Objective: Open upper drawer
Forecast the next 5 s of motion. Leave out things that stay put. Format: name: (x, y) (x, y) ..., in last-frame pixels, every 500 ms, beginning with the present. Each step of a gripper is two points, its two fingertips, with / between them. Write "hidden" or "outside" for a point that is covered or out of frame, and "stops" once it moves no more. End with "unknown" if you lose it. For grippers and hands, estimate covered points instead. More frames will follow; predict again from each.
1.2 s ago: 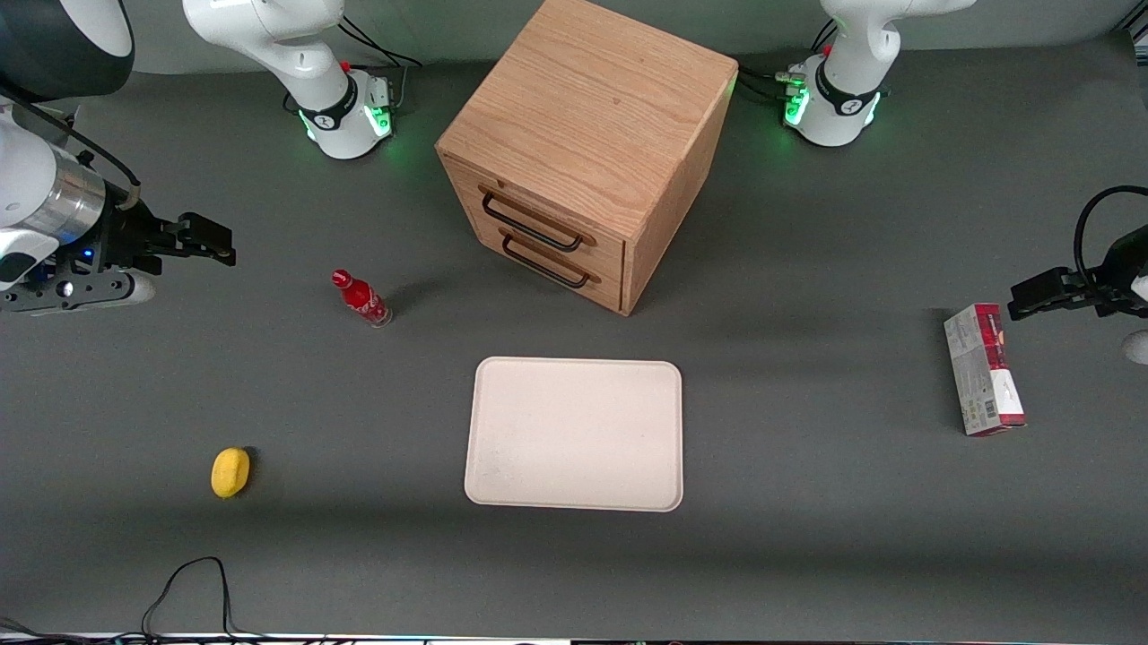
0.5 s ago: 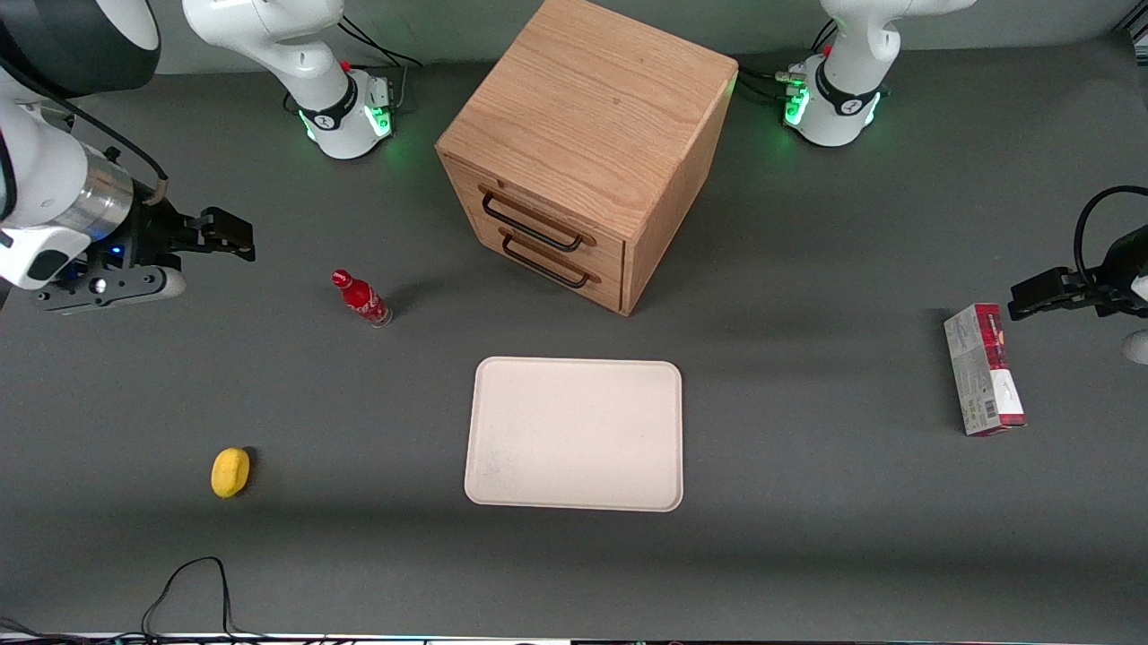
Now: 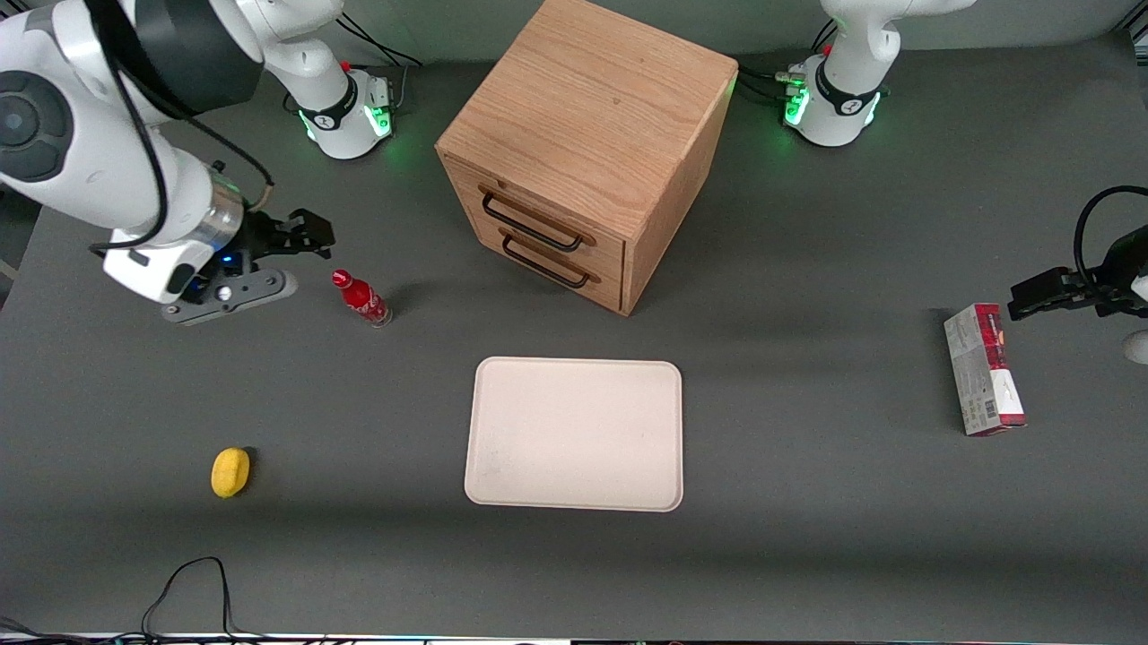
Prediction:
wooden upper drawer with black handle: (570, 158) (570, 158) (570, 158) (570, 158) (570, 158) (570, 158) (569, 160) (558, 178) (548, 193) (539, 208) (528, 227)
gripper: (258, 272)/(323, 253) (357, 273)/(416, 245) (451, 277)/(500, 240) (492, 261)/(533, 219) (492, 264)/(530, 222) (493, 269)/(530, 228) (499, 279)/(533, 237) (483, 302)/(517, 259) (473, 316)/(509, 273) (461, 335)/(497, 292) (445, 357)/(482, 313)

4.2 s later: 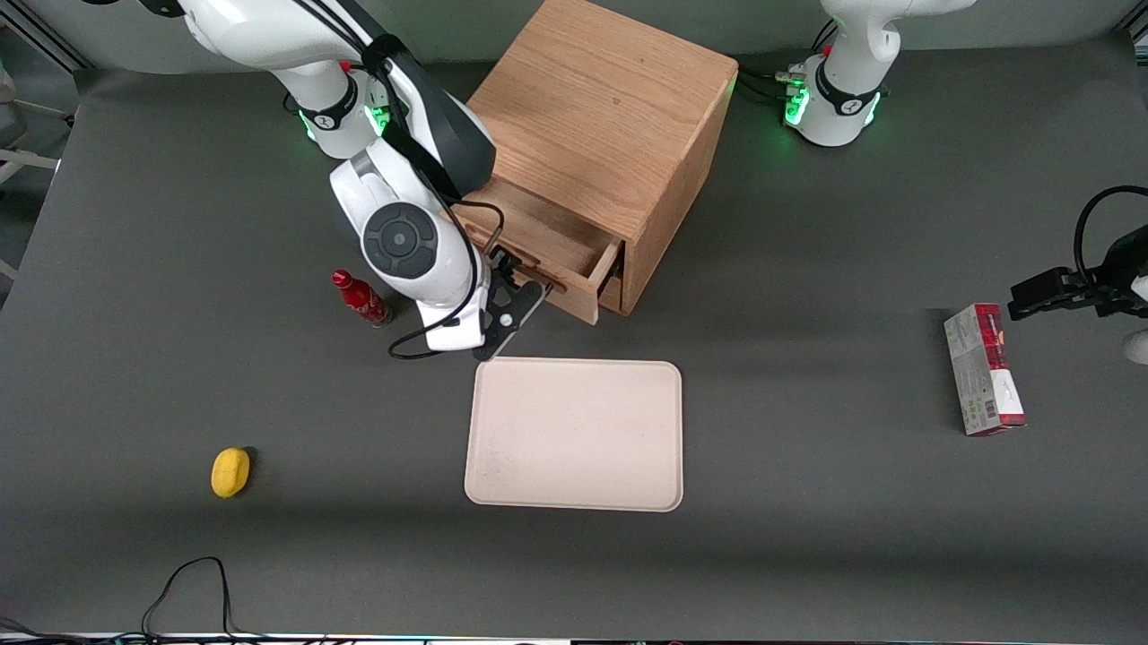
wooden upper drawer with black handle: (545, 197) (534, 216) (523, 235) (512, 254) (503, 268) (497, 278) (492, 285) stops
gripper: (472, 323)/(508, 279) (454, 345)/(490, 302) (440, 364)/(477, 320) (427, 389)/(466, 345) (416, 403)/(457, 360) (407, 416)/(448, 373) (403, 427)/(443, 383) (399, 426)/(440, 382) (381, 421)/(424, 374) (289, 378)/(341, 335) (190, 285)/(254, 271)

